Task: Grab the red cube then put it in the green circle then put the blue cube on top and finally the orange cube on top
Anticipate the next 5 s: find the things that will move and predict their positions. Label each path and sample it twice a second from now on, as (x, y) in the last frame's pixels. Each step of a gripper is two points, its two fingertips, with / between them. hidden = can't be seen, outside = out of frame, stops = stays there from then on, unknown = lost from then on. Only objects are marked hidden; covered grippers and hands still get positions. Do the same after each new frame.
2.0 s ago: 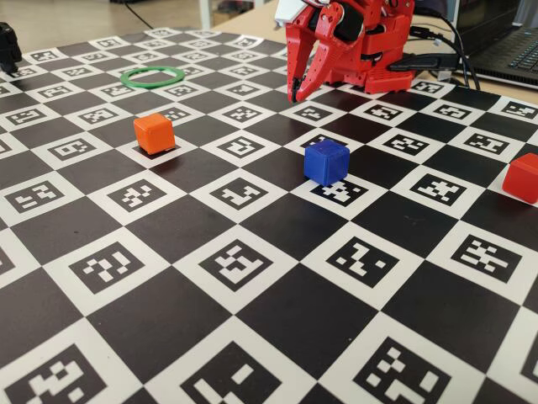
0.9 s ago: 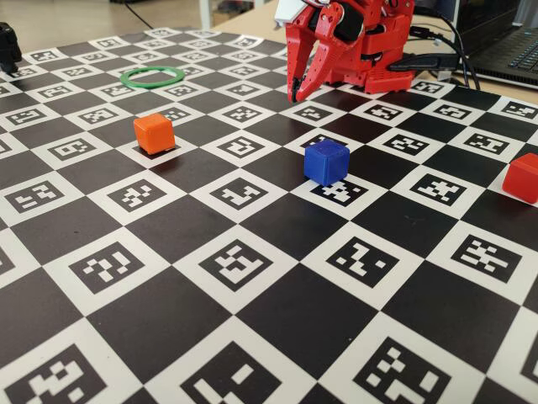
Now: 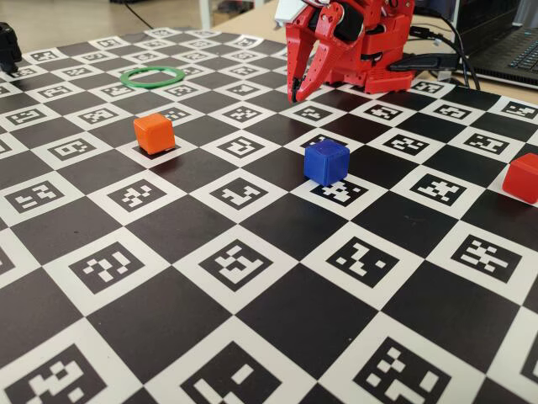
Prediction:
red robot gripper: (292, 102)/(298, 101) (292, 102)/(298, 101) (292, 102)/(298, 101) (304, 72)/(310, 72) (313, 20)/(316, 22) outside (505, 23)/(536, 21) (498, 77)/(536, 85) (491, 132)/(536, 149) (500, 145)/(536, 166) (508, 158)/(536, 181)

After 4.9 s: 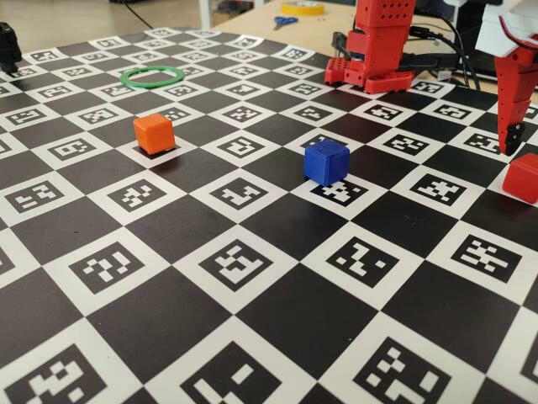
red cube: (526, 178) (528, 178) (526, 178) (467, 124) (409, 70) (272, 18) (197, 4) (168, 17) (152, 31) (145, 44) (150, 58)
red robot gripper: (508, 155)/(536, 177) (507, 172)/(536, 197) (507, 173)/(536, 196) (454, 121)/(476, 143) (401, 68)/(414, 90) (280, 19)/(263, 34) (209, 5)/(184, 12) (179, 20)/(155, 28) (163, 34)/(139, 42) (157, 47)/(132, 55) (162, 60)/(138, 69)

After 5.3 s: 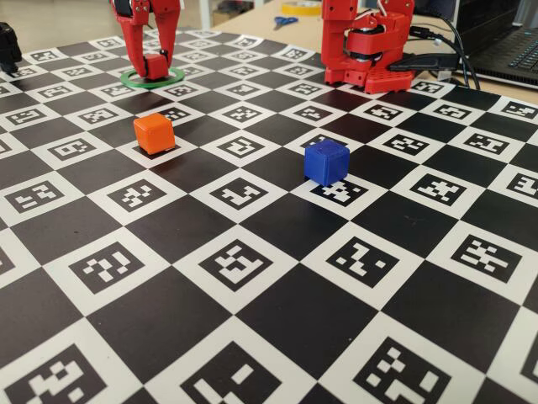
red robot gripper: (167, 68)/(143, 77) (169, 68)/(144, 77) (171, 69)/(135, 80) (170, 60)/(125, 70) (164, 16)/(115, 15) (196, 2)/(140, 3) (259, 8)/(197, 9) (335, 47)/(277, 48) (358, 99)/(306, 115) (355, 132)/(300, 154) (351, 147)/(301, 172)

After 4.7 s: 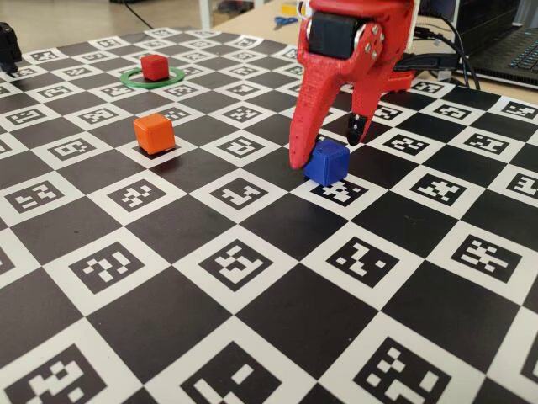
blue cube: (327, 162) (327, 162) (328, 162) (328, 162) (331, 149) (259, 59) (212, 26) (175, 1) (171, 6) (158, 23) (153, 32)
red robot gripper: (353, 145)/(298, 169) (349, 149)/(304, 173) (346, 153)/(310, 177) (343, 157)/(315, 180) (344, 143)/(319, 170) (273, 54)/(245, 75) (225, 24)/(198, 33) (186, 1)/(161, 2) (182, 8)/(158, 14) (170, 26)/(144, 32) (166, 35)/(140, 42)

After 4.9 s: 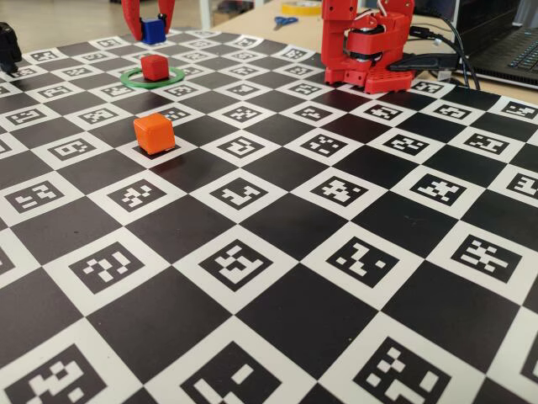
blue cube: (153, 31) (154, 37) (155, 43) stops
red robot gripper: (166, 34)/(140, 40) (166, 40)/(140, 46) (167, 45)/(141, 52) (169, 48)/(135, 55) (173, 50)/(125, 56) (179, 37)/(119, 41) outside outside (172, 27)/(85, 23) (176, 65)/(84, 71) (180, 96)/(92, 107)

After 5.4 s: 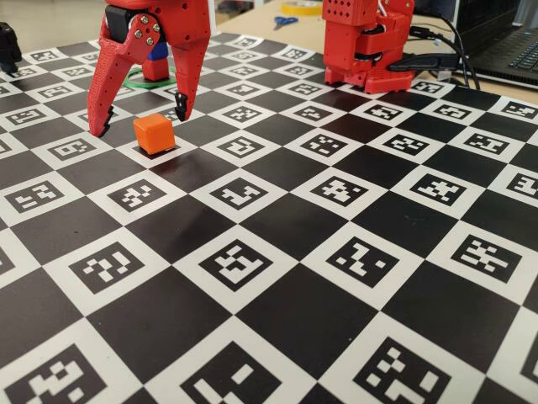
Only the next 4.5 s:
orange cube: (154, 134) (154, 134) (154, 134) (164, 112) (172, 95) hidden hidden hidden (150, 2) (144, 3)
red robot gripper: (183, 120)/(97, 136) (181, 134)/(97, 151) (181, 136)/(117, 155) (186, 117)/(139, 133) (191, 102)/(156, 115) outside outside outside (165, 8)/(136, 13) (158, 12)/(129, 15)

